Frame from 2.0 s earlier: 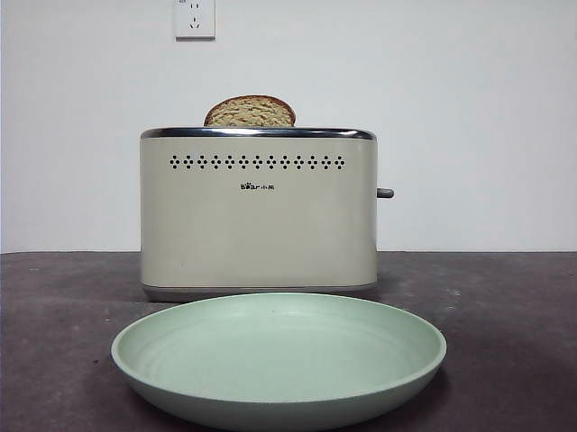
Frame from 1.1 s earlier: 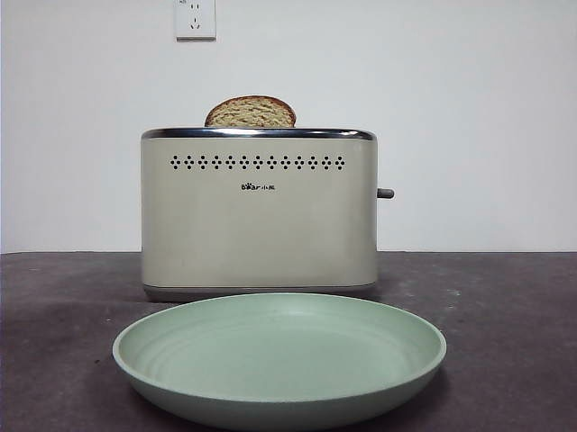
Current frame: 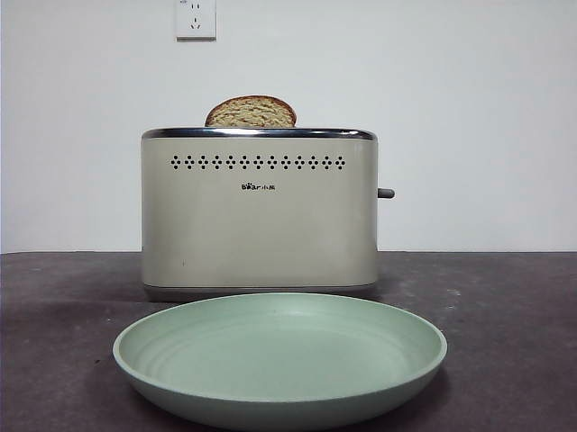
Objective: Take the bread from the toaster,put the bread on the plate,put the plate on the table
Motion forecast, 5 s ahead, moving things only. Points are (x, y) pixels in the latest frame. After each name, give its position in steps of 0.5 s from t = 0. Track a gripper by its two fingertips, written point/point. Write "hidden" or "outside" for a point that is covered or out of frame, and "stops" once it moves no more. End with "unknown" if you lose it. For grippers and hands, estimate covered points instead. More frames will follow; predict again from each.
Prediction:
slice of bread: (250, 150) (250, 150) (250, 150) (250, 149) (249, 137) (239, 81) (220, 4) hidden hidden hidden hidden
light green plate: (279, 359) (279, 359) (279, 359) (279, 359) (279, 359) (279, 359) (279, 359) (279, 359) (279, 359) (268, 322) (264, 201)
left gripper: outside outside (210, 48)/(243, 22) (231, 106)/(260, 99) (248, 109)/(256, 111) (243, 78)/(250, 81) outside outside outside outside outside
right gripper: outside outside outside outside outside outside outside (407, 213)/(461, 246) (386, 293)/(428, 311) (378, 301)/(390, 303) (380, 182)/(391, 186)

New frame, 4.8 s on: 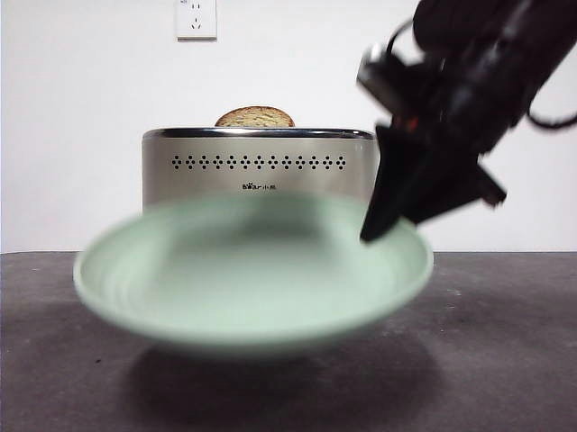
slice of bread: hidden (257, 60) (264, 84) (271, 90) (273, 271) (243, 365) stops
light green plate: (253, 274) (276, 115) (292, 122) (296, 128) (282, 279) (253, 366) stops
left gripper: outside outside (258, 19)/(307, 22) (236, 54)/(261, 49) outside outside outside outside outside outside outside
right gripper: (365, 240)/(377, 243) (399, 113)/(409, 119) (412, 108)/(421, 114) (419, 111)/(429, 117) (392, 238)/(404, 241) (364, 340)/(377, 342) (373, 264)/(411, 279) (399, 29)/(411, 41) (399, 21)/(411, 33) stops

